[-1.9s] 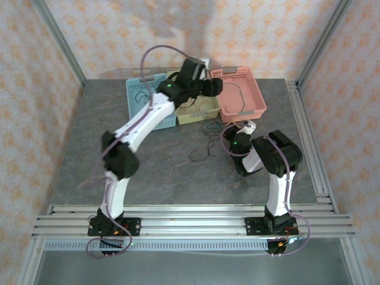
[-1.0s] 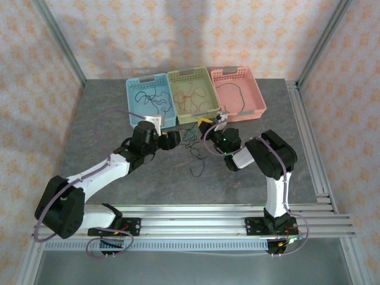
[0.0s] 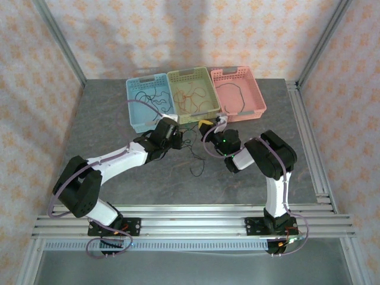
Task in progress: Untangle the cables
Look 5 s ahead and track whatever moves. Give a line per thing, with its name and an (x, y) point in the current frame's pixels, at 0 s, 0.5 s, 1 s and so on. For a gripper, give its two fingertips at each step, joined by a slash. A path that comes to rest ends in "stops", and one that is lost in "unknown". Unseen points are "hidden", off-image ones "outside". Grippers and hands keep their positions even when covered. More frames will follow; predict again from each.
black cable: (189, 135) (183, 130) (177, 132) (165, 139) (159, 144) (164, 144) (168, 142) (171, 142) (174, 141) (178, 135) (192, 123)
black cable: (194, 156) (182, 153) (167, 148) (164, 148) (144, 151) (145, 151) (155, 151) (162, 153) (169, 155) (169, 155) (166, 154)
green cable: (189, 132) (169, 131) (154, 129) (148, 131) (140, 134) (147, 131) (156, 129) (162, 131) (167, 133) (168, 134) (159, 132)
robot's left gripper: (177, 135)/(177, 135) (148, 130)/(148, 130) (138, 136)/(138, 136) (135, 139)/(135, 139) (118, 142)/(119, 142) (128, 138)/(128, 138) (150, 138)/(150, 138) (156, 137)/(156, 137) (158, 136)/(158, 136) (159, 135)/(160, 135) (147, 134)/(148, 134)
robot's right gripper: (201, 121)/(201, 121) (209, 122)/(209, 122) (215, 124)/(215, 124) (216, 124)/(216, 124) (235, 121)/(235, 121) (206, 117)/(208, 117) (175, 139)/(180, 133) (174, 142)/(177, 137) (175, 141)/(175, 141) (191, 130)/(192, 130) (226, 121)/(226, 121)

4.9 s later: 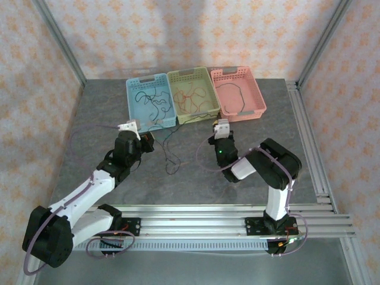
black cable: (188, 124) (207, 121) (203, 105) (184, 82) (154, 90) (152, 94) (150, 98) stops
black cable: (168, 154) (156, 151) (155, 151) (150, 151) (150, 151) (152, 151) (155, 151) (159, 153) (165, 156) (172, 156) (181, 148)
green cable: (163, 133) (144, 128) (143, 130) (138, 132) (139, 132) (141, 131) (143, 130) (148, 131) (158, 136) (167, 139) (176, 139)
robot's left gripper: (150, 134)/(150, 134) (133, 137)/(133, 137) (132, 138)/(132, 138) (123, 141)/(123, 141) (123, 141)/(123, 141) (123, 141)/(123, 141) (126, 141)/(126, 141) (140, 137)/(140, 137) (148, 140)/(148, 140) (154, 140)/(155, 140) (145, 140)/(158, 137)
robot's right gripper: (218, 121)/(218, 121) (233, 120)/(233, 120) (233, 103)/(233, 103) (219, 72)/(219, 72) (175, 80)/(175, 80) (165, 87)/(173, 86) (170, 97)/(178, 93) (168, 141)/(174, 132) (168, 141)/(174, 132) (172, 133)/(174, 132) (189, 124)/(190, 124)

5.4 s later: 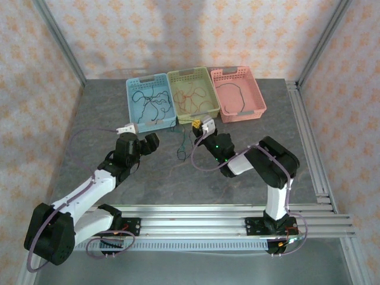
black cable: (185, 142) (187, 123) (180, 105) (161, 92) (151, 89) (152, 96) (154, 103) stops
robot's left gripper: (140, 141)/(155, 136) (138, 142)/(153, 136) (132, 142)/(146, 135) (126, 144)/(140, 135) (124, 145)/(138, 136) stops
robot's right gripper: (194, 121)/(194, 121) (200, 93)/(200, 93) (178, 62)/(178, 62) (163, 61)/(163, 61) (159, 67)/(160, 67) (158, 71)/(158, 71) (163, 91)/(172, 89) (179, 116)/(188, 112) (176, 131)/(184, 125) (173, 128)/(183, 121) (175, 131)/(183, 124)

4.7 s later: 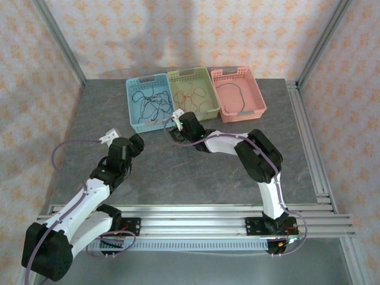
green cable: (186, 139) (185, 139) (189, 138) hidden hidden (236, 103) stops
robot's left gripper: (122, 146)/(136, 137) (122, 146)/(136, 137) (122, 146)/(136, 137) (122, 146)/(136, 137) (122, 147)/(136, 137) (123, 147)/(137, 138) (118, 146)/(133, 136) (106, 140)/(125, 134) (112, 135)/(133, 133) (114, 130)/(135, 128) (114, 129)/(135, 128)
robot's right gripper: (173, 130)/(182, 124) (177, 129)/(181, 125) (185, 129)/(185, 129) (204, 100)/(205, 100) (235, 66)/(235, 66) (232, 74)/(243, 76) (259, 104)/(272, 109) (266, 134)/(280, 138) (265, 135)/(279, 139) (264, 126)/(284, 134) (261, 128)/(281, 135)

